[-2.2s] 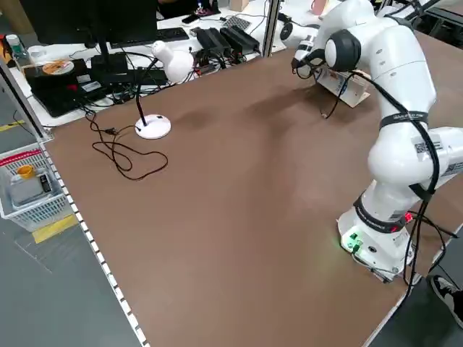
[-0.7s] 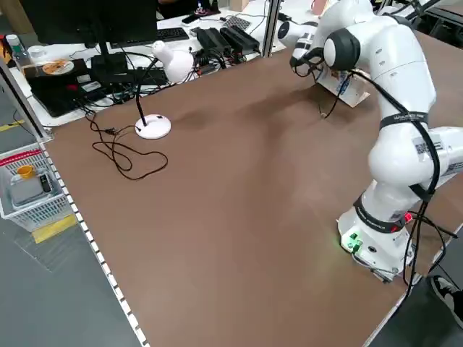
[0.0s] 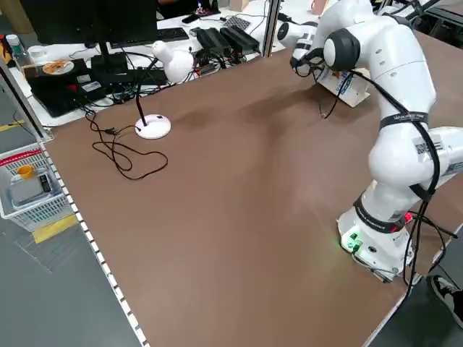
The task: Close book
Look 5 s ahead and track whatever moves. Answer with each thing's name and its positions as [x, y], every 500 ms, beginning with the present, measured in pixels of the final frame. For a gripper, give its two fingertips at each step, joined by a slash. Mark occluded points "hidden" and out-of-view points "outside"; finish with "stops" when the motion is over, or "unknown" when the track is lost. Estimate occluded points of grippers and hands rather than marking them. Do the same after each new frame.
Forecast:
black robot gripper: [335, 74]/[351, 65] [336, 74]/[352, 64] [337, 73]/[353, 64] [338, 71]/[354, 62] [337, 69]/[353, 59] [335, 64]/[351, 56] [329, 59]/[346, 50] [322, 52]/[340, 44] [315, 46]/[335, 39] [307, 41]/[328, 34] [298, 34]/[321, 27]

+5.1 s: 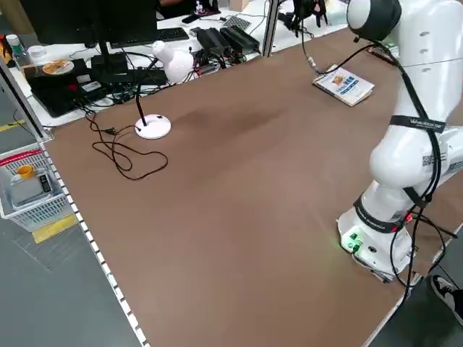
black robot gripper: [297, 33]/[320, 26] [284, 22]/[309, 17] [277, 19]/[302, 14] [269, 16]/[294, 12] [267, 15]/[293, 12] [274, 18]/[299, 15] [280, 20]/[305, 17] [271, 23]/[296, 20] [263, 26]/[287, 22] [254, 28]/[279, 24] [253, 25]/[278, 21]

